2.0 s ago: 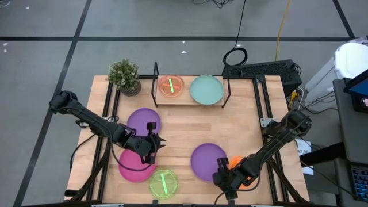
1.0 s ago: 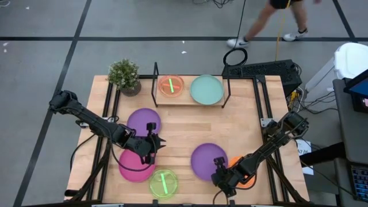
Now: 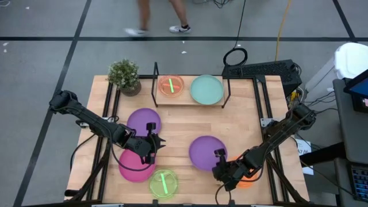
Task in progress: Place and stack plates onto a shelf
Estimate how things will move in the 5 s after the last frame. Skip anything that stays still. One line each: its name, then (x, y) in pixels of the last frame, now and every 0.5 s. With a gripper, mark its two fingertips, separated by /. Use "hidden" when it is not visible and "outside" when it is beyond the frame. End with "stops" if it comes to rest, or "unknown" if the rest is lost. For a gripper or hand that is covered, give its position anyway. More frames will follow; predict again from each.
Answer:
purple plate: (208, 154) (205, 141) (202, 129) (202, 110) (205, 90) (205, 83) (209, 84) (209, 87) (208, 88) stops
robot's left gripper: (165, 141)/(165, 145) (165, 142)/(165, 146) (164, 145)/(164, 149) (164, 145)/(164, 149) (164, 145)/(164, 149) (164, 145)/(164, 149) (164, 145)/(164, 149) (164, 145)/(164, 149) (164, 145)/(164, 149) (164, 145)/(164, 149) (156, 140)/(156, 143)
robot's right gripper: (213, 171)/(213, 171) (209, 160)/(209, 160) (206, 147)/(206, 147) (205, 126)/(205, 126) (206, 107)/(206, 107) (204, 97)/(204, 97) (208, 98)/(208, 97) (208, 100)/(208, 100) (208, 101)/(208, 101) (207, 101)/(208, 97) (209, 125)/(209, 120)

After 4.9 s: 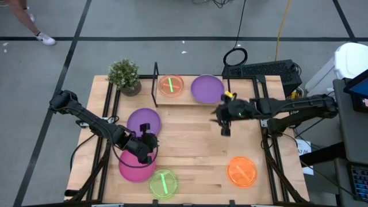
purple plate: (144, 124) (144, 124) (143, 125) (143, 126) (143, 126) (143, 124) (148, 128) (163, 126) (164, 123) (181, 105) (190, 97)
robot's left gripper: (158, 141)/(158, 145) (148, 137)/(149, 140) (148, 133)/(150, 140) (151, 133)/(152, 141) (149, 135)/(151, 143) (147, 137)/(148, 139) (152, 141)/(152, 142) (161, 143)/(161, 143) (163, 140)/(163, 141) (178, 123)/(178, 123) (191, 106)/(191, 107)
robot's right gripper: (209, 119)/(209, 114) (213, 143)/(212, 137) (215, 147)/(215, 142) (215, 147)/(214, 142) (215, 148)/(214, 142) (215, 148)/(214, 142) (215, 148)/(214, 142) (215, 148)/(214, 142) (219, 153)/(218, 148) stops

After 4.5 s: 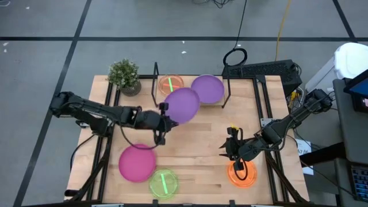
purple plate: (181, 105) (190, 97) (200, 88) (207, 82) (208, 86) stops
robot's left gripper: (178, 123)/(178, 123) (191, 106)/(191, 107) (203, 99)/(203, 99) (207, 98)/(207, 98) (207, 100)/(207, 101) (205, 96)/(206, 100) (197, 103)/(198, 108) (177, 137)/(177, 143) (170, 153)/(169, 159) stops
robot's right gripper: (219, 154)/(219, 149) (220, 154)/(219, 148) (222, 154)/(221, 149) (223, 154)/(222, 149) (223, 155)/(223, 149) (223, 155)/(223, 149) (225, 158)/(225, 153) (230, 173)/(230, 168) (237, 192)/(236, 186) (239, 192)/(239, 186) (239, 188)/(240, 184)

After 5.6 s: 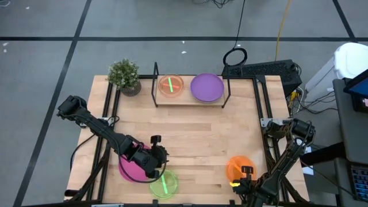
translucent orange plate: (241, 171) (236, 170) (217, 148) (197, 122) (178, 97) (173, 89) (172, 85) (173, 88) (174, 91) (175, 93) (175, 94)
robot's left gripper: (169, 155)/(168, 161) (169, 155)/(168, 161) (167, 160)/(166, 166) (164, 164)/(164, 169) (163, 165)/(163, 170) (163, 163)/(163, 169) (164, 162)/(164, 168) (164, 162)/(164, 168) (164, 162)/(164, 168) (164, 162)/(164, 168) (164, 158)/(164, 164)
robot's right gripper: (239, 186)/(239, 185) (236, 183)/(236, 183) (219, 161)/(219, 161) (200, 132)/(200, 132) (185, 110)/(185, 110) (179, 100)/(179, 100) (178, 95)/(178, 95) (178, 95)/(178, 95) (179, 94)/(179, 93) (179, 94)/(179, 90) (184, 103)/(184, 99)

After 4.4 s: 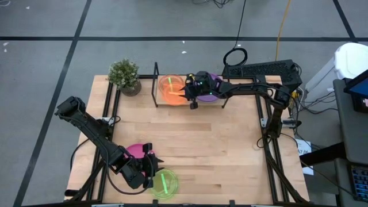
translucent orange plate: (175, 93) (175, 94) (175, 94) (175, 93) (174, 86) (173, 78) (172, 79) (171, 83) stops
robot's left gripper: (164, 162)/(164, 168) (163, 161)/(164, 167) (167, 145)/(168, 150) (169, 145)/(170, 150) (169, 145)/(170, 150) (169, 145)/(170, 150) (170, 145)/(171, 151) (170, 146)/(171, 151) (169, 150)/(170, 156) (159, 171)/(159, 177) (148, 185)/(147, 190)
robot's right gripper: (179, 95)/(178, 91) (183, 101)/(183, 97) (186, 105)/(184, 101) (184, 103)/(184, 101) (181, 101)/(181, 101) (172, 91)/(172, 91) (173, 88)/(173, 88) (174, 91)/(173, 90) (178, 96)/(177, 91) (199, 127)/(198, 123) (210, 150)/(210, 146)

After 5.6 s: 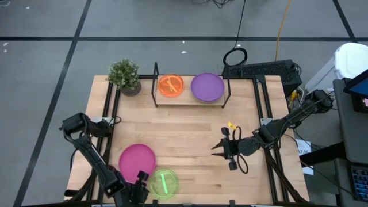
translucent green plate: (164, 184) (164, 184) (165, 183) (168, 181) (169, 180) (170, 178) (172, 177) (176, 174) stops
robot's left gripper: (149, 193)/(146, 198) (152, 191)/(147, 198) (153, 190)/(151, 192) (156, 187)/(155, 189) (158, 186)/(156, 188) (159, 184)/(157, 186) (160, 183)/(158, 185) (165, 178)/(163, 180) (164, 179)/(162, 181) (159, 180)/(159, 180) (165, 179)/(161, 183)

